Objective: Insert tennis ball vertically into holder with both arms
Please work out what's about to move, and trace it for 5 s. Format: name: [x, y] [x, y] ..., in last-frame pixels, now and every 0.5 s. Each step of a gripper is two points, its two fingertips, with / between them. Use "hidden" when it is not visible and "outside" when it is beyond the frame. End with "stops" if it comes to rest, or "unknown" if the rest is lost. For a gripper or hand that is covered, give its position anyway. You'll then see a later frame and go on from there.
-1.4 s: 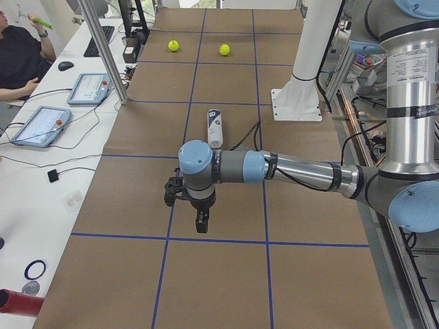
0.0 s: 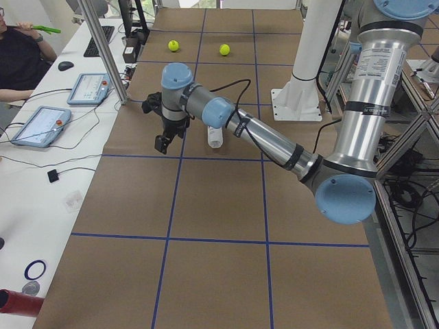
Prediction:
robot's left gripper: [166, 156]/[181, 141] [180, 105]/[197, 97] [197, 89]/[214, 85] [207, 95]/[224, 95] [209, 101]/[225, 101] [208, 106]/[224, 107] [208, 108]/[223, 110] [207, 110]/[223, 111] [208, 111]/[224, 113] stops

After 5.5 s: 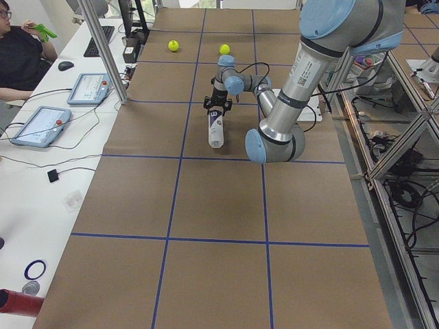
white tennis ball can: [216, 128] [211, 118] [207, 104] [203, 80] [199, 76] [194, 76] [195, 79] [196, 83] [198, 87] [199, 90] [199, 91]
robot's left gripper: [209, 114]/[223, 116] [208, 111]/[220, 113] [199, 88]/[212, 90] [192, 61]/[204, 58] [183, 54]/[194, 48] [185, 64]/[194, 56] [194, 72]/[203, 64] [194, 75]/[202, 68] [193, 76]/[202, 69] [193, 78]/[202, 72] [194, 79]/[204, 71]

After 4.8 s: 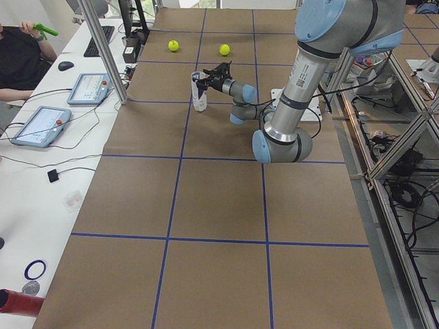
robot's left gripper: [194, 78]/[203, 71] [194, 78]/[204, 70] [192, 63]/[203, 55] [191, 43]/[203, 34] [183, 44]/[195, 36] [178, 49]/[189, 40] [170, 54]/[181, 44] [162, 61]/[171, 51] [161, 80]/[170, 70] [168, 100]/[177, 89] [187, 107]/[194, 96]
robot's right gripper: outside outside outside outside [210, 6]/[207, 1] [209, 22]/[208, 16] [213, 34]/[212, 29] [214, 35]/[214, 30] stops

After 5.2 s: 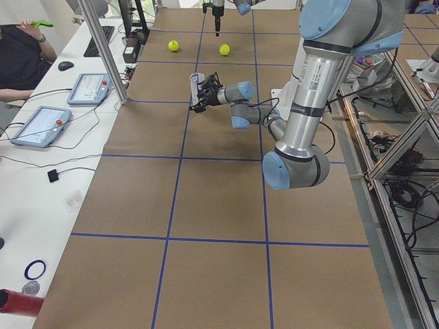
yellow tennis ball: [224, 50] [224, 50] [224, 50] [222, 47] [220, 44] [217, 40] [215, 39] [214, 39] [212, 38] stops
robot's left gripper: [190, 108]/[197, 97] [192, 109]/[199, 98] [192, 110]/[199, 99] [192, 110]/[199, 99] [192, 110]/[199, 99] [198, 113]/[205, 102] [206, 109]/[214, 99] [204, 101]/[212, 92] [203, 100]/[210, 91] [201, 98]/[208, 89] [198, 97]/[205, 88]
robot's right gripper: [217, 37]/[217, 31] [224, 46]/[223, 41] [227, 52]/[225, 46] [227, 54]/[224, 48] [223, 50]/[222, 45] [219, 42]/[218, 39] [216, 41]/[215, 38] [215, 41]/[213, 39] stops

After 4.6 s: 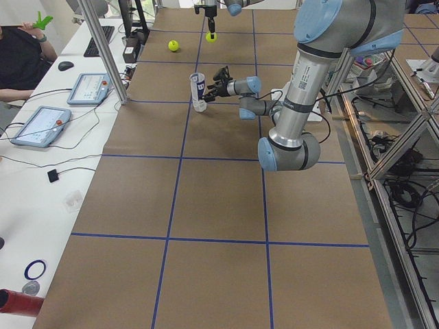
yellow tennis ball: [211, 37] [210, 35] [208, 33] [206, 31] [201, 29] [200, 37] [200, 45] [199, 52] [198, 58] [196, 64] [197, 76]
green-handled reacher tool: [40, 23] [42, 24] [43, 24] [44, 23] [44, 24] [44, 24] [45, 25] [46, 25] [46, 27] stops
robot's right gripper: [212, 39]/[211, 37] [212, 39]/[211, 36] [211, 36]/[210, 34] [207, 34]/[206, 32] [202, 31]/[201, 29] [201, 36]/[200, 35] [201, 47]/[200, 45] [202, 54]/[201, 52] [199, 60]/[198, 57] [197, 66]/[196, 63] [197, 69]/[197, 65]

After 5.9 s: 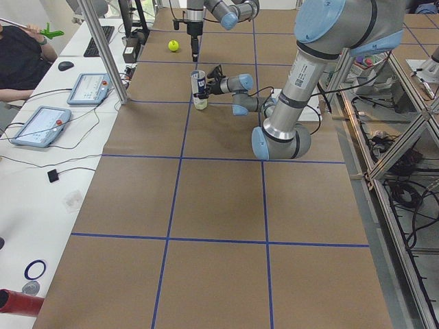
yellow tennis ball: [174, 46] [174, 46] [174, 46] [174, 46] [174, 46] [174, 46] [171, 44] [166, 40] [164, 39] [173, 48] [177, 53]
robot's right gripper: [194, 62]/[193, 57] [182, 48]/[181, 42] [175, 40]/[173, 33] [169, 37]/[164, 29] [170, 43]/[165, 34] [174, 49]/[169, 40] [176, 51]/[172, 42] [172, 48]/[169, 41] [163, 40]/[161, 35] [169, 49]/[170, 46] [183, 60]/[184, 58]

